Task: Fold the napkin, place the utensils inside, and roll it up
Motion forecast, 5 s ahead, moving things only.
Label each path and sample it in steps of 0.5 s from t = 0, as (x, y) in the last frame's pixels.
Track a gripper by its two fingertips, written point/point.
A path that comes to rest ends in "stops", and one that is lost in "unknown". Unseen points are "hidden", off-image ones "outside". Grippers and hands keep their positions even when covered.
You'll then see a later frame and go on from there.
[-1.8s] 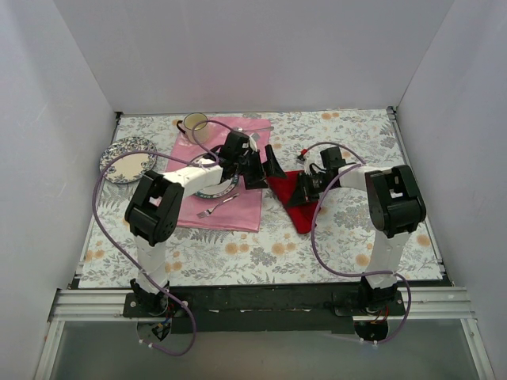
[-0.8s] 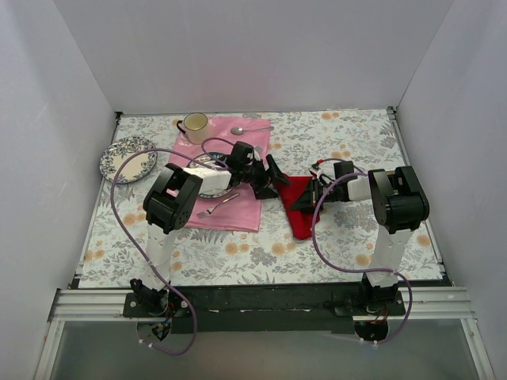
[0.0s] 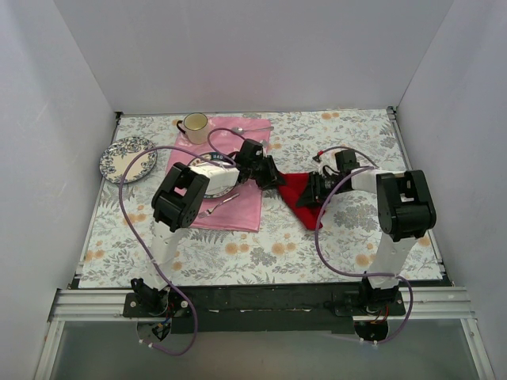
robot's left gripper: (281, 185)/(284, 184) (282, 185)/(285, 183) (282, 185)/(285, 184) (282, 185)/(287, 182) (277, 181)/(291, 174) (270, 184)/(286, 176) (273, 177)/(284, 171) (271, 172)/(283, 167) (269, 175)/(280, 170) (289, 182)/(293, 179) (292, 180)/(296, 177)
robot's right gripper: (296, 204)/(299, 205) (291, 200)/(304, 195) (289, 209)/(302, 196) (294, 203)/(298, 199) (295, 197)/(297, 195) (290, 197)/(292, 196) (290, 199)/(292, 198) (292, 201)/(294, 200) (292, 200)/(294, 200) (291, 200)/(293, 200) (294, 198)/(299, 198)

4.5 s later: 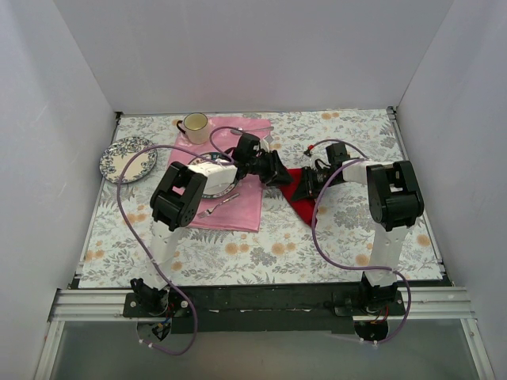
robot's left gripper: (289, 183)/(293, 180) (292, 180)/(296, 177) (291, 178)/(294, 176) (292, 178)/(294, 176) (291, 176)/(294, 173) (285, 162)/(293, 154) (269, 157)/(282, 148) (285, 184)/(300, 177) (280, 181)/(295, 175) (282, 177)/(289, 175) (283, 177)/(289, 175)
robot's right gripper: (291, 200)/(293, 200) (295, 197)/(300, 198) (293, 198)/(307, 190) (296, 204)/(308, 192) (298, 201)/(303, 195) (299, 196)/(301, 194) (297, 194)/(299, 193) (296, 195)/(298, 195) (298, 196)/(298, 196) (295, 198)/(304, 197) (285, 197)/(300, 188)

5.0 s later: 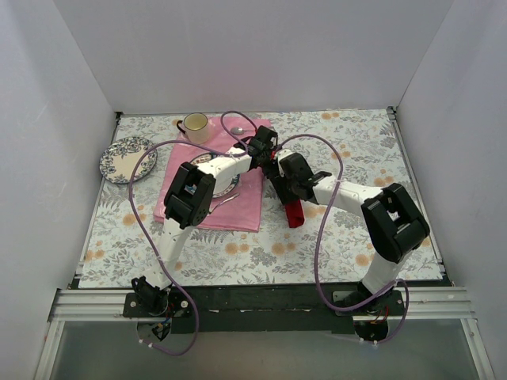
red cloth napkin: (290, 193) (288, 193) (295, 192) (295, 193) (296, 193) (302, 192) (309, 190) (313, 189) (315, 188) stops
robot's left gripper: (283, 177)/(289, 175) (284, 178)/(289, 176) (278, 177)/(288, 173) (269, 177)/(284, 172) (278, 178)/(290, 172) (281, 178)/(293, 173) (285, 175)/(296, 170) (288, 173)/(298, 169) (287, 170)/(300, 165) (268, 160)/(282, 152) (265, 158)/(278, 149)
robot's right gripper: (284, 196)/(299, 188) (284, 194)/(294, 190) (290, 191)/(293, 190) (289, 191)/(291, 191) (293, 194)/(294, 195) (297, 189)/(302, 192) (304, 190)/(319, 187) (320, 202)/(337, 197) (324, 197)/(337, 193) (306, 190)/(320, 180) (310, 191)/(322, 182)

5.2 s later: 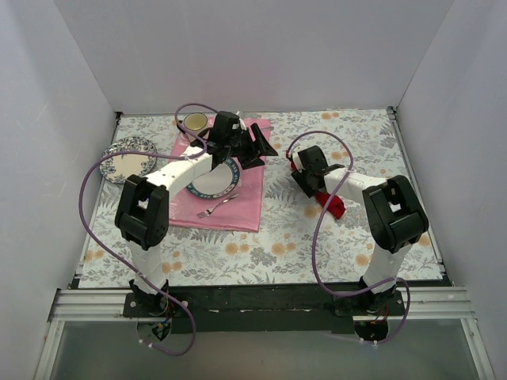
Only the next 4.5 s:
red cloth napkin: (318, 187) (322, 185) (313, 183) (300, 191) stops
robot's left gripper: (264, 163)/(277, 154) (266, 169)/(278, 160) (270, 173)/(281, 166) (279, 178)/(287, 171) (286, 177)/(292, 172) (286, 179)/(291, 175) (281, 180)/(289, 174) (282, 174)/(290, 168) stops
robot's right gripper: (312, 189)/(323, 180) (319, 183)/(322, 181) (308, 182)/(311, 181) (296, 188)/(298, 189) (296, 189)/(299, 189) (295, 193)/(306, 192) (301, 194)/(314, 191) (301, 197)/(315, 195) (301, 206)/(314, 203) (301, 189)/(315, 186)

